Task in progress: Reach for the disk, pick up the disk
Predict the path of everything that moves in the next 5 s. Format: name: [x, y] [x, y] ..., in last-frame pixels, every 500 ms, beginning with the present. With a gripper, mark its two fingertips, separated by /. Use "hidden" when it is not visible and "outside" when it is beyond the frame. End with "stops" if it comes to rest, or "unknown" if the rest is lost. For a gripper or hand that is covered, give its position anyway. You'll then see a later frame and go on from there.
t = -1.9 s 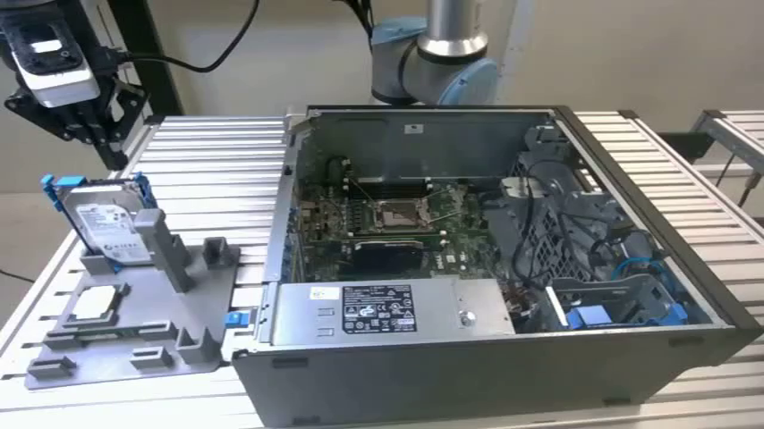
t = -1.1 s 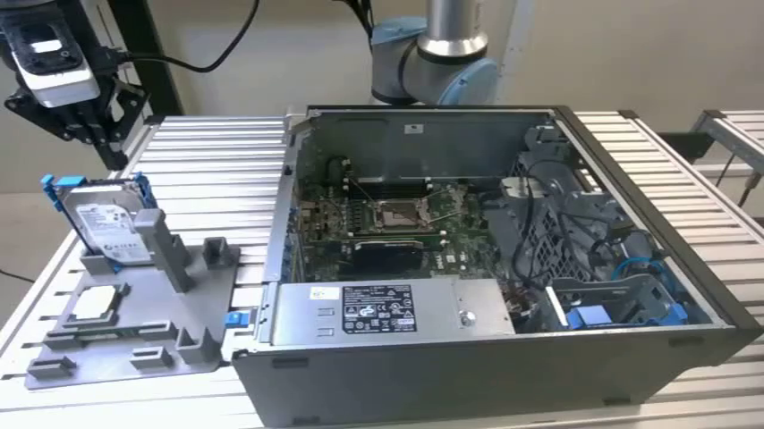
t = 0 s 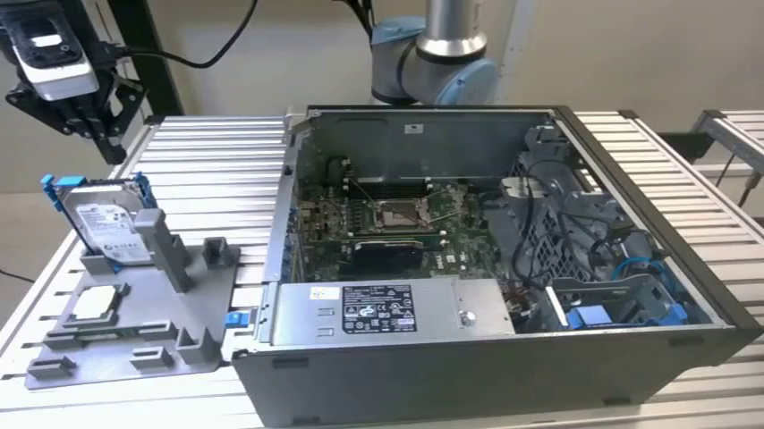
gripper: [117, 167]/[117, 167] [110, 164]/[110, 164] [93, 164]/[93, 164] [74, 165]/[74, 165] [57, 165]/[57, 165] [49, 166]/[49, 166] stops

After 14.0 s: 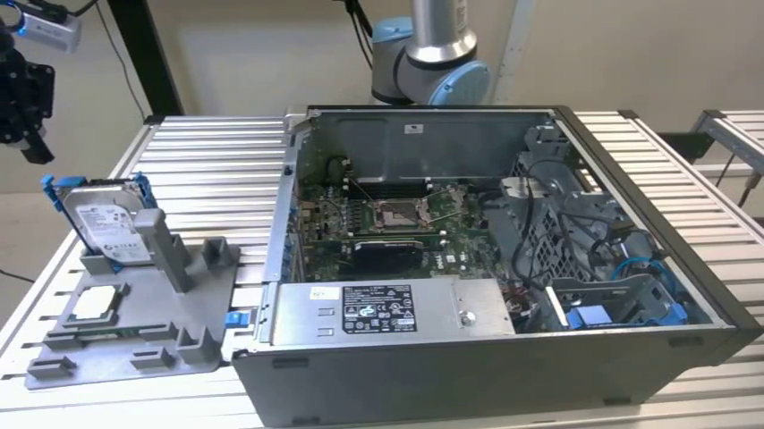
gripper: [42, 169]/[42, 169] [49, 170]/[49, 170] [53, 171]/[53, 171] [54, 171]/[54, 171] [54, 171]/[54, 171] [69, 142]/[25, 187] [69, 142]/[25, 187] [69, 142]/[25, 187] [71, 143]/[27, 188] [74, 149]/[32, 194] [78, 153]/[40, 198]

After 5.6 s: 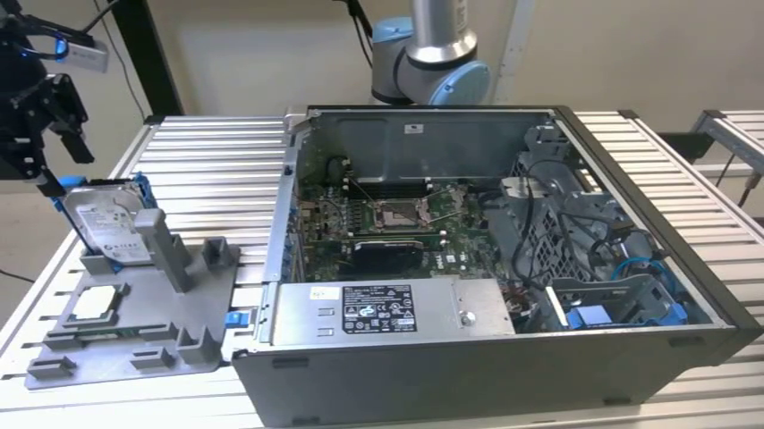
gripper: [84, 158]/[48, 204] [87, 164]/[52, 210] [89, 170]/[55, 215] [91, 174]/[58, 220] [95, 178]/[62, 223] [99, 182]/[67, 227] [101, 187]/[71, 232] [103, 190]/[75, 236] [104, 193]/[77, 238] stops

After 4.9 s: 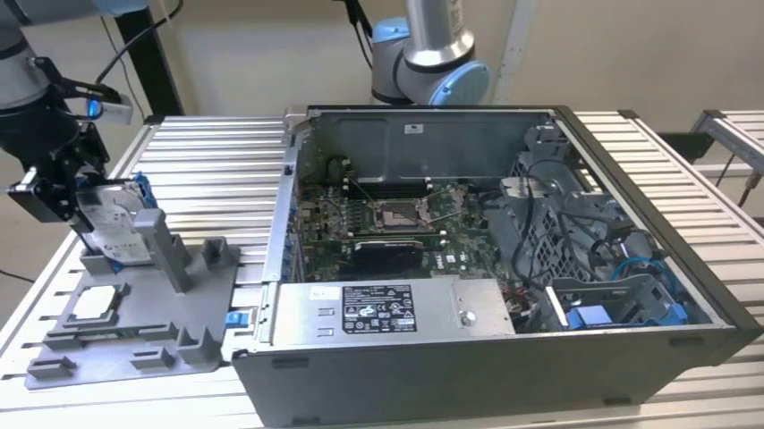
gripper: [106, 195]/[80, 240] [107, 196]/[80, 241] [108, 197]/[81, 242] [108, 198]/[82, 243] [109, 198]/[83, 244] [101, 226]/[101, 226] stops

